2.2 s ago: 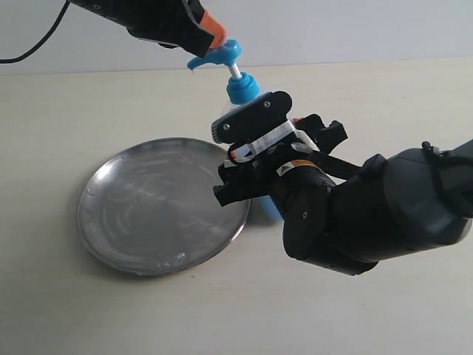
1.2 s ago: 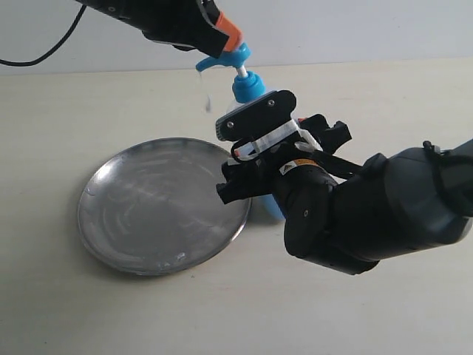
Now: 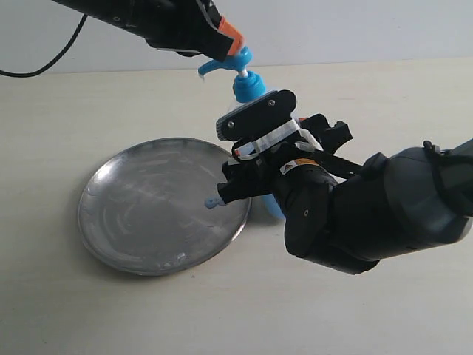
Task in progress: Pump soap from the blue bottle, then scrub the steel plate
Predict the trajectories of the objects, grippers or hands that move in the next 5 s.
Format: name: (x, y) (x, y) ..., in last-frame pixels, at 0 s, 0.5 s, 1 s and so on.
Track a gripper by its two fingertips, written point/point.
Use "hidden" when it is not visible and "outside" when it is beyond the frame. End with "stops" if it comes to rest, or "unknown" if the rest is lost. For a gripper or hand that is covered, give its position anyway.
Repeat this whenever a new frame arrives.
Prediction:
blue soap pump bottle: (263, 141) (264, 142) (264, 142) (263, 142) (258, 142) (256, 142) (256, 142) (262, 139) (273, 136) (295, 133) (321, 129)
robot's left gripper: (247, 61)/(248, 61) (251, 64)/(251, 64) (251, 70)/(252, 70) (252, 70)/(252, 70) (243, 72)/(243, 73) (237, 103)/(237, 104) (215, 53)/(216, 54) outside (32, 44)/(33, 44) (10, 81)/(11, 81) (0, 75)/(1, 76)
robot's right gripper: (238, 159)/(292, 130) (238, 159)/(293, 130) (239, 158)/(293, 130) (239, 158)/(293, 130) (238, 158)/(292, 128) (232, 161)/(285, 129) (232, 161)/(285, 129) (236, 158)/(290, 129) (247, 150)/(304, 130) (256, 144)/(317, 134) (292, 132)/(353, 132)

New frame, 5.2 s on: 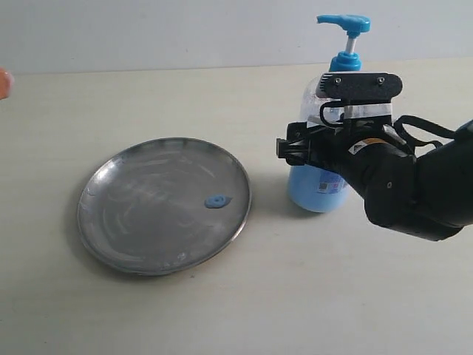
blue soap pump bottle: (330, 128) (321, 126) (312, 124) (314, 122) stops
robot's right gripper: (293, 130)/(353, 129) (279, 129)/(337, 123) (277, 128)/(335, 120) (279, 113)/(344, 106) (280, 113)/(345, 103) (280, 112)/(349, 95) (283, 116)/(352, 100) (280, 106)/(352, 91) (276, 99)/(349, 84) (282, 91)/(358, 74) (281, 83)/(361, 66)

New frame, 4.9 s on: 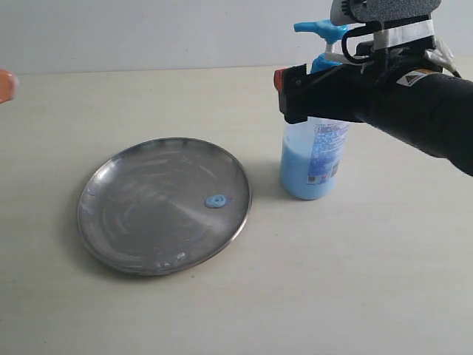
robot's left gripper: (4, 77)/(5, 77) (4, 76)/(4, 77) (0, 70)/(1, 70) outside outside outside outside outside outside outside outside
robot's right gripper: (279, 79)/(358, 62) (311, 89)/(388, 73) (368, 52)/(386, 48) (363, 79)/(363, 79) (364, 77)/(364, 77) (364, 77)/(364, 77) outside outside outside outside outside

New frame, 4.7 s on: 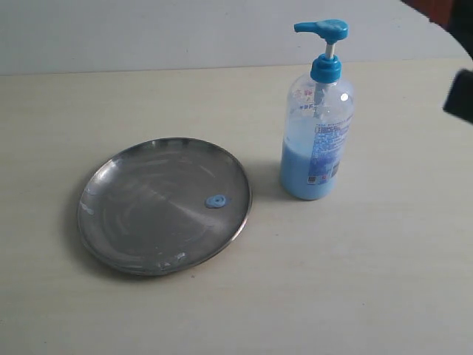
robot's right gripper: outside outside outside outside outside outside outside outside outside outside (391, 7)/(392, 7)

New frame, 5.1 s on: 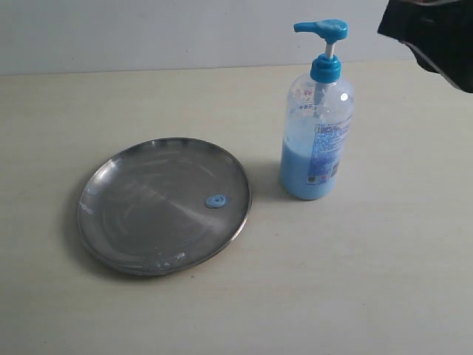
robot's left gripper: outside outside outside (18, 16)/(18, 16) (76, 49)/(77, 49) (140, 89)/(141, 89) (183, 103)/(184, 103) (223, 149)/(223, 150) (227, 168)/(227, 168) (230, 181)/(230, 181) (225, 193)/(225, 194)
robot's right gripper: (393, 13)/(394, 14) outside outside outside outside outside outside outside outside outside outside

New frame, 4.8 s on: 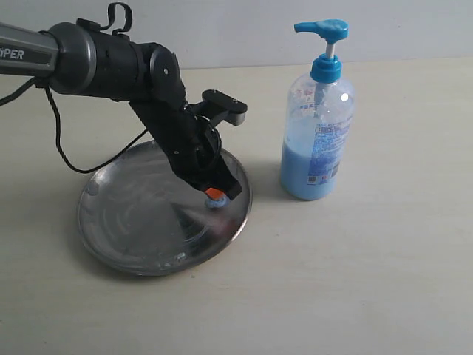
robot's left gripper: (226, 193)/(226, 193) (225, 195)/(225, 196) (225, 198)/(225, 198) (226, 195)/(227, 195) (220, 202)/(220, 202) (231, 208)/(232, 208) (231, 187)/(231, 187) (216, 188)/(217, 188) (220, 206)/(221, 206) (233, 204)/(233, 205) (222, 183)/(222, 183)

